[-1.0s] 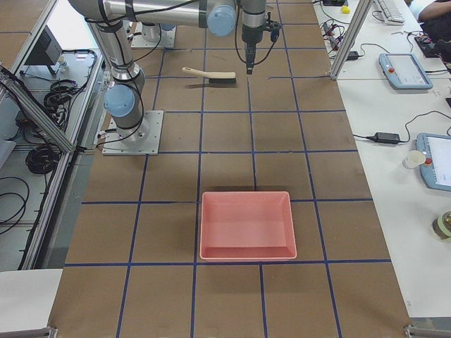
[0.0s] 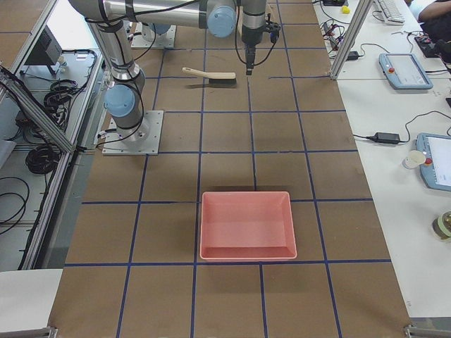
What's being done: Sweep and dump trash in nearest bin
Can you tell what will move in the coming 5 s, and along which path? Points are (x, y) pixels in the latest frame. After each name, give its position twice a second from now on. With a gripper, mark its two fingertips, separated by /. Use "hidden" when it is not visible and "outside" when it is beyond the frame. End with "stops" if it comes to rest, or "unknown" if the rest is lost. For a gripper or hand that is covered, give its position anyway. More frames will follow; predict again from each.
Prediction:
beige dustpan: (262, 17) (268, 25) (273, 33) (279, 44) (283, 54) (283, 63) (281, 69) (279, 72) (275, 74) (271, 77) (271, 77)
robot's left gripper: outside outside (256, 3)/(252, 4) (260, 12)/(257, 15) (264, 29)/(262, 32) (262, 42)/(260, 45) (258, 47)/(257, 50) (254, 51)/(253, 55) (247, 55)/(245, 59) (247, 49)/(245, 57) (251, 22)/(250, 31)

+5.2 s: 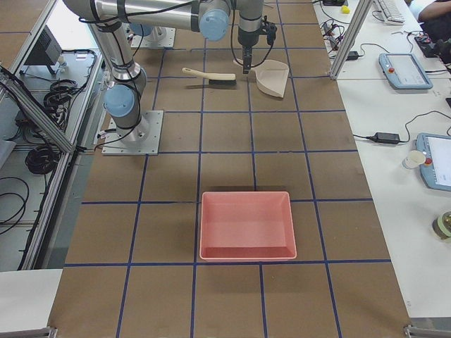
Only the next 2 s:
robot's left gripper: (248, 8)/(247, 17) outside outside outside outside

